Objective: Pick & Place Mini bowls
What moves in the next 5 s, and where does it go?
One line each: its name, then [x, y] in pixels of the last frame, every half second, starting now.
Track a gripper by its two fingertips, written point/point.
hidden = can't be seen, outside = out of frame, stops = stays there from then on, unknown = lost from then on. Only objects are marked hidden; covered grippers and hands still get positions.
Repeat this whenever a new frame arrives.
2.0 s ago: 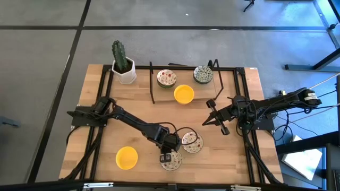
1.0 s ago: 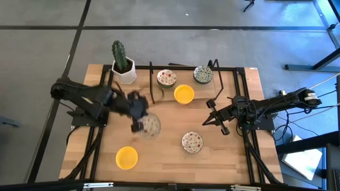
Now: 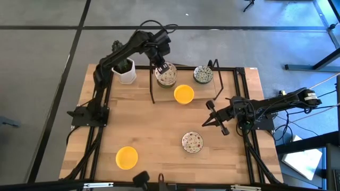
robot's left gripper: [162, 66]/[162, 66] [162, 68]/[162, 68] [163, 71]/[163, 71] [165, 71]/[165, 71] [165, 70]/[165, 72] [162, 66]/[164, 71] [141, 59]/[143, 63] [134, 83]/[134, 83] [135, 92]/[135, 92] [134, 100]/[134, 100] [134, 108]/[134, 108]

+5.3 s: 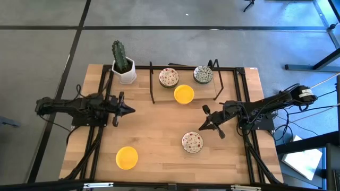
yellow mini bowl: [127, 158] [127, 158] [127, 158] [127, 158] [127, 158] [127, 158] [127, 158] [124, 157] [124, 149] [127, 131] [130, 125]
robot's left gripper: [135, 111]/[135, 111] [137, 112]/[137, 112] [137, 126]/[137, 126] [133, 142]/[132, 142] [128, 145]/[128, 150] [123, 147]/[125, 153] [123, 146]/[125, 153] [122, 151]/[122, 151] [127, 141]/[127, 141] [130, 121]/[130, 121] [130, 117]/[130, 117]

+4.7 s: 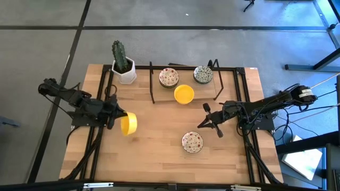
yellow mini bowl: [129, 124] [131, 126] [135, 125] [149, 111] [166, 95] [180, 87] [184, 89] [183, 91] [182, 93] stops
robot's left gripper: [129, 115]/[129, 115] [131, 120]/[131, 120] [134, 117]/[134, 117] [140, 105]/[140, 105] [163, 83]/[163, 83] [181, 75]/[181, 75] [182, 82]/[182, 82] [182, 82]/[182, 82] [182, 84]/[182, 84] [183, 83]/[183, 85] [184, 83]/[184, 87]

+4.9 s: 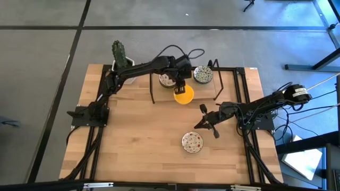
red floral mini bowl: [192, 142] [192, 142] [192, 142] [192, 142] [192, 142] [192, 142] [193, 142] [193, 142] [193, 141] [179, 115] [173, 89]
robot's left gripper: [184, 81]/[184, 85] [163, 89]/[163, 90] [140, 97]/[140, 97] [135, 98]/[135, 98] [135, 102]/[135, 102] [137, 106]/[137, 106] stops
robot's right gripper: [194, 128]/[194, 127] [195, 132]/[195, 132] [196, 133]/[195, 133] [194, 133]/[193, 133] [197, 132]/[197, 132] [200, 136]/[200, 133] [197, 136]/[199, 128] [197, 138]/[198, 130] [195, 133]/[195, 133] [178, 111]/[178, 111] [172, 69]/[172, 69]

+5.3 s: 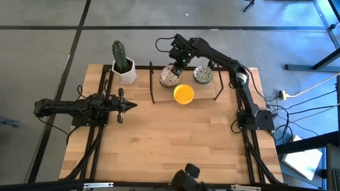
robot's right gripper: [175, 69]/[175, 69] [174, 67]/[175, 67] [173, 69]/[173, 68] [172, 70]/[174, 65] [167, 75]/[167, 73] [195, 108]/[195, 108] [206, 113]/[206, 113] [210, 116]/[210, 116] [209, 118]/[209, 117] [208, 120]/[208, 118] [208, 121]/[208, 120]

